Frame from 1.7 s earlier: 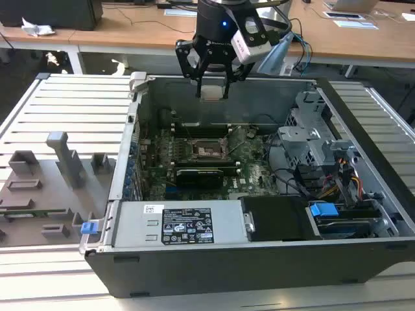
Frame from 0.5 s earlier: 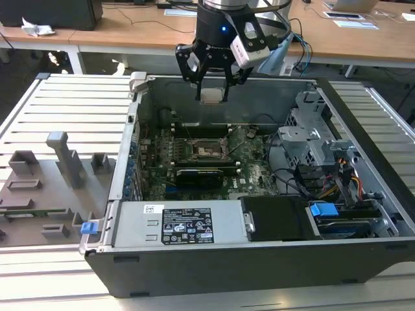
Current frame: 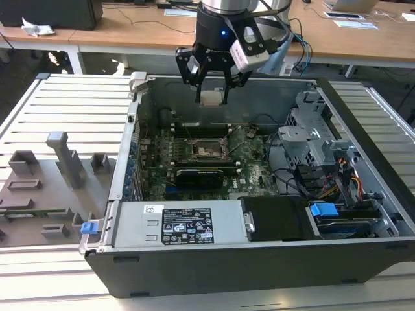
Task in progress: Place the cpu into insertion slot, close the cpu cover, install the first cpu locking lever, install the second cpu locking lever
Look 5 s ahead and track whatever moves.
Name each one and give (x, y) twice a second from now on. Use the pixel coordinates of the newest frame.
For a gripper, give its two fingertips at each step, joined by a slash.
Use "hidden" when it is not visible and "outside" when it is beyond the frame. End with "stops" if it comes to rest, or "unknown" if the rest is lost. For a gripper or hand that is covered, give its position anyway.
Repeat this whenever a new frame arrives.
silver square CPU: (211, 98) (211, 99) (211, 102) (211, 105) (211, 106) (210, 108) (210, 110) (210, 111) (210, 113) (210, 115) (209, 117)
gripper: (222, 103)/(200, 102) (222, 104)/(200, 103) (222, 106)/(200, 105) (221, 109)/(200, 108) (221, 111)/(200, 110) (221, 113)/(199, 112) (221, 114)/(199, 113) (220, 115)/(199, 114) (220, 117)/(199, 116) (220, 119)/(199, 118) (220, 120)/(199, 120)

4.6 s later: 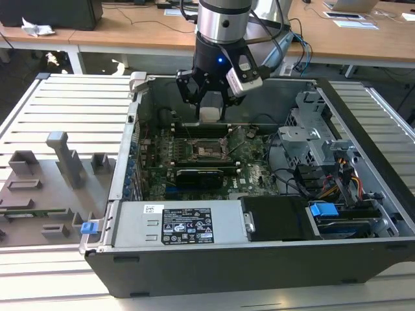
silver square CPU: (209, 115) (209, 117) (209, 119) (209, 120) (209, 122) (209, 124) (208, 125) (208, 126) (208, 128) (208, 130) (208, 132)
gripper: (220, 119)/(199, 118) (220, 121)/(199, 120) (220, 122)/(199, 121) (219, 124)/(199, 123) (219, 126)/(199, 125) (219, 128)/(199, 127) (219, 129)/(198, 128) (218, 130)/(198, 129) (218, 131)/(198, 131) (218, 133)/(198, 132) (218, 136)/(198, 136)

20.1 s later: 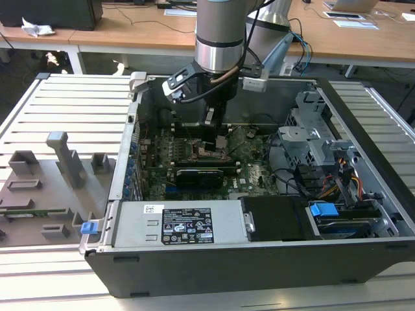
silver square CPU: (215, 142) (215, 142) (215, 141) (215, 141) (215, 141) (214, 141) (213, 141) (211, 143) (209, 146) stops
gripper: (211, 150)/(216, 137) (213, 150)/(215, 137) (215, 150)/(214, 136) (216, 150)/(213, 136) (216, 150)/(213, 136) (215, 150)/(212, 137) (213, 149)/(211, 136) (212, 151)/(210, 138) (210, 156)/(208, 143) stops

